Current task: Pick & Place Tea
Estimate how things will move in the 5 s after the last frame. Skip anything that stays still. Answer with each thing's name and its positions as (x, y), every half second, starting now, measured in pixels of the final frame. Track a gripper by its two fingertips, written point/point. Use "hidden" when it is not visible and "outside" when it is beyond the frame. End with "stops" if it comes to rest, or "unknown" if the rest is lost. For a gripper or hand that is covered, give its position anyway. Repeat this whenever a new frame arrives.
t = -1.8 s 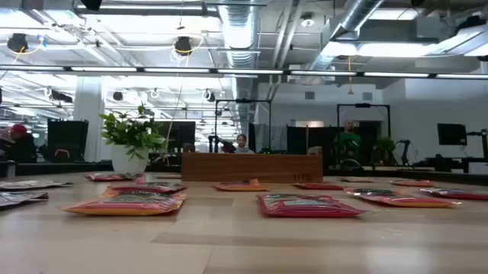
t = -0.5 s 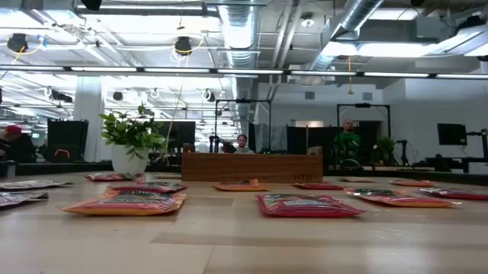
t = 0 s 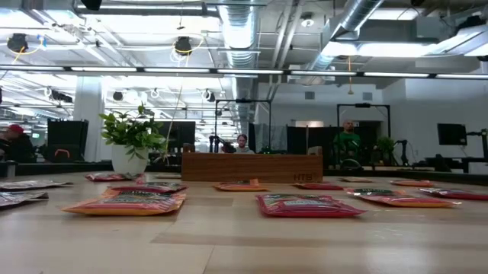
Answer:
robot's left gripper: outside outside (140, 34)/(141, 22) (141, 47)/(142, 37) (115, 88)/(116, 81) (154, 71)/(154, 70) (179, 108)/(179, 108) (183, 131)/(183, 132) (187, 146)/(186, 147) (187, 146)/(187, 146) (180, 168)/(179, 168)
robot's right gripper: outside outside outside (387, 2)/(387, 2) stops

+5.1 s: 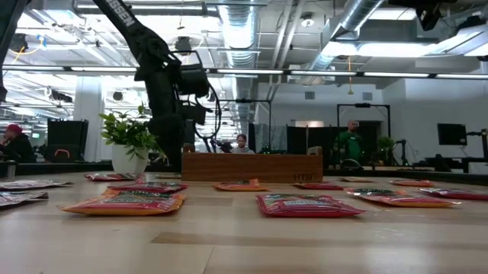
beige tea packet: (169, 176) (169, 176) (171, 172) (173, 155) (175, 139) (193, 114) (220, 101) (221, 117) (217, 128) (213, 139) (213, 149)
robot's left gripper: (180, 168)/(179, 169) (178, 170)/(177, 171) (174, 178)/(173, 179) (169, 177)/(169, 177) (172, 155)/(172, 155) (200, 107)/(200, 107) (224, 93)/(224, 93) (225, 112)/(225, 112) (216, 119)/(216, 119) (214, 130)/(214, 131) (214, 140)/(214, 140)
robot's right gripper: (387, 2)/(387, 2) (387, 2)/(387, 2) (387, 2)/(387, 2) (387, 2)/(387, 2) (387, 3)/(387, 3) (389, 9)/(389, 9) (390, 11)/(390, 11) (394, 21)/(394, 21) stops

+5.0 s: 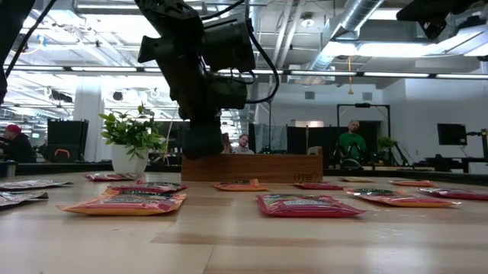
robot's left gripper: (214, 140)/(214, 140) (214, 140)/(214, 140) (218, 140)/(218, 140) (218, 137)/(219, 142) (218, 130)/(219, 136) (221, 128)/(222, 133) (211, 122)/(212, 127) (157, 87)/(158, 86) (60, 110)/(54, 108) (53, 147)/(46, 147) (67, 151)/(60, 152)

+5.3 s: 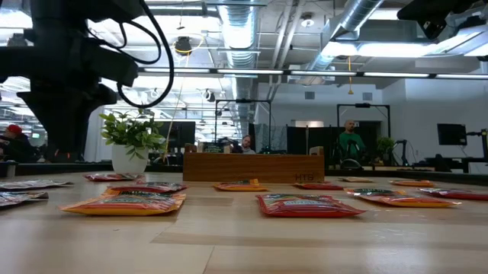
beige tea packet: (30, 185) (30, 185) (30, 185) (30, 183) (31, 182) (56, 159) (96, 123) (205, 79) (213, 119) (218, 129) (213, 133)
robot's left gripper: (72, 153)/(66, 153) (43, 177)/(35, 178) (53, 181)/(46, 182) (44, 189)/(39, 190) (40, 191)/(37, 191) (45, 183)/(45, 183) (127, 113)/(127, 113) (216, 69)/(216, 69) (221, 108)/(221, 108) (222, 116)/(222, 116) (217, 119)/(217, 119)

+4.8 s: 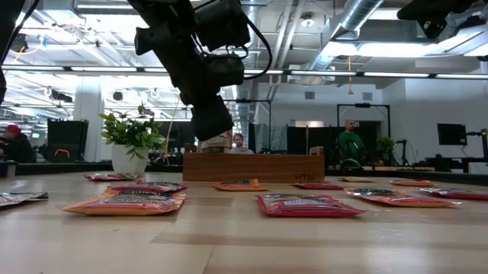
beige tea packet: (215, 132) (211, 135) (212, 139) (213, 147) (213, 156) (213, 161) stops
robot's left gripper: (218, 119)/(218, 119) (214, 121)/(214, 121) (215, 126)/(215, 126) (215, 126)/(215, 126) (215, 126)/(215, 126) (215, 122)/(216, 129) (219, 91)/(221, 96) (116, 86)/(111, 78) (55, 124)/(52, 123) (50, 138)/(47, 134) (38, 148)/(31, 144)
robot's right gripper: (397, 18)/(397, 18) (397, 18)/(397, 18) (397, 18)/(397, 18) (397, 18)/(397, 18) (397, 18)/(397, 18) (397, 17)/(397, 17) (397, 17)/(397, 17) (397, 17)/(397, 17) (399, 20)/(399, 20) (402, 27)/(402, 27) (402, 22)/(402, 22)

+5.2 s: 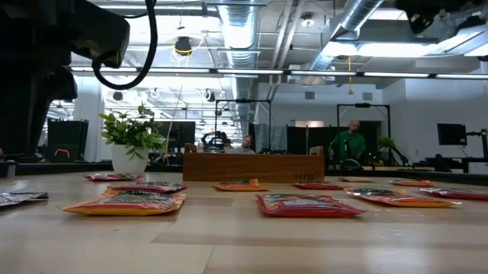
beige tea packet: (12, 199) (12, 199) (12, 201) (14, 199) (101, 137) (187, 92) (221, 118) (217, 138) (213, 146) (214, 155) (214, 156)
robot's left gripper: (25, 157)/(16, 154) (18, 164)/(5, 163) outside outside (85, 93)/(85, 93) (192, 77)/(192, 77) (221, 110)/(221, 110) (216, 125)/(216, 125) (213, 130)/(213, 130) (214, 140)/(214, 140) (213, 140)/(213, 140)
robot's right gripper: (393, 8)/(393, 8) (390, 20)/(390, 20) (392, 19)/(392, 19) stops

